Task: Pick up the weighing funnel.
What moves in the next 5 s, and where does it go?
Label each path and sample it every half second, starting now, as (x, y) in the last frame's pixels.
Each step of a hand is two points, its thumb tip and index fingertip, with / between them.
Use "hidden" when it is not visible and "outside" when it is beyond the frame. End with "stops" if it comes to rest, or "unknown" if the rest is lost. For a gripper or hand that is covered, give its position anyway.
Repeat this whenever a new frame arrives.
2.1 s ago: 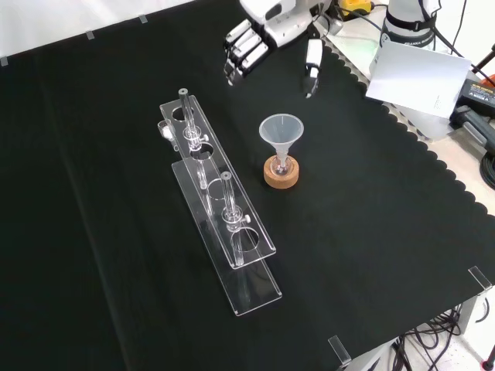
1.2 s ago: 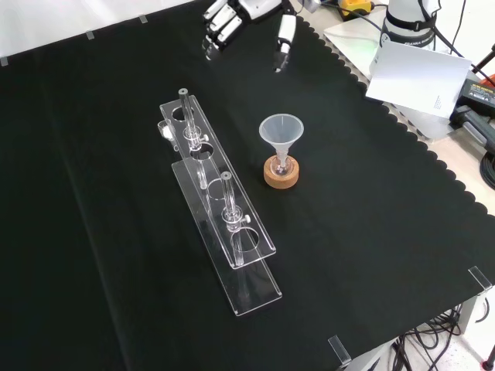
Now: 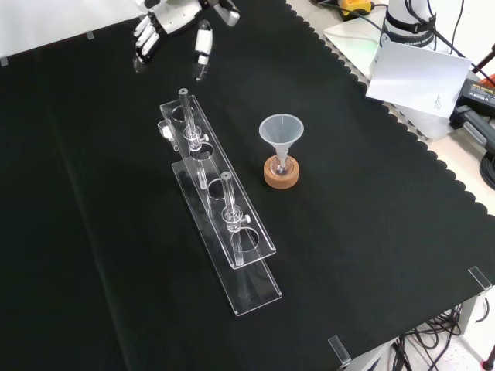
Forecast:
white and black five-fingered robot hand: (197, 81)/(139, 73) (188, 92)/(132, 89) (190, 104)/(135, 105) (192, 114)/(139, 118) (189, 119)/(140, 125) (185, 122)/(140, 129) (182, 124)/(143, 132) (181, 125)/(147, 133) (178, 126)/(151, 133) (176, 126)/(153, 133) (175, 126)/(156, 132)

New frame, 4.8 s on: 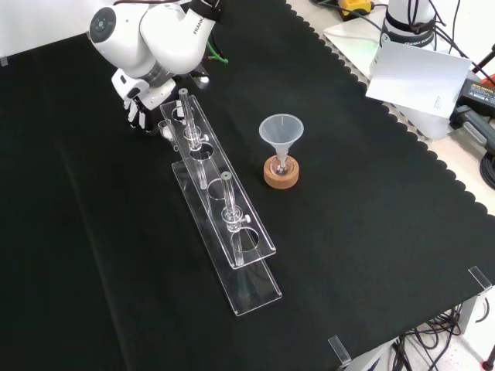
small clear glass weighing funnel: (168, 134) (168, 133) (168, 127) (168, 121) (169, 111) (172, 113) (176, 116) stops
white and black five-fingered robot hand: (176, 127)/(155, 134) (175, 126)/(158, 131) (174, 121)/(157, 125) (175, 114)/(157, 118) (177, 104)/(155, 107) (180, 106)/(159, 110) (183, 109)/(163, 112) (186, 110)/(164, 113) (187, 112)/(165, 113) (186, 112)/(162, 116) (186, 113)/(161, 118)

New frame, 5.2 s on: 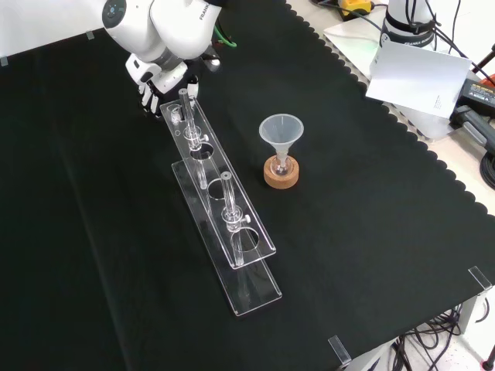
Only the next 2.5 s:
small clear glass weighing funnel: (176, 118) (175, 118) (175, 119) (177, 117) (182, 109) (184, 103)
white and black five-fingered robot hand: (186, 113)/(162, 118) (186, 113)/(160, 118) (185, 114)/(162, 119) (186, 112)/(167, 116) (191, 104)/(169, 107) (193, 98)/(171, 101)

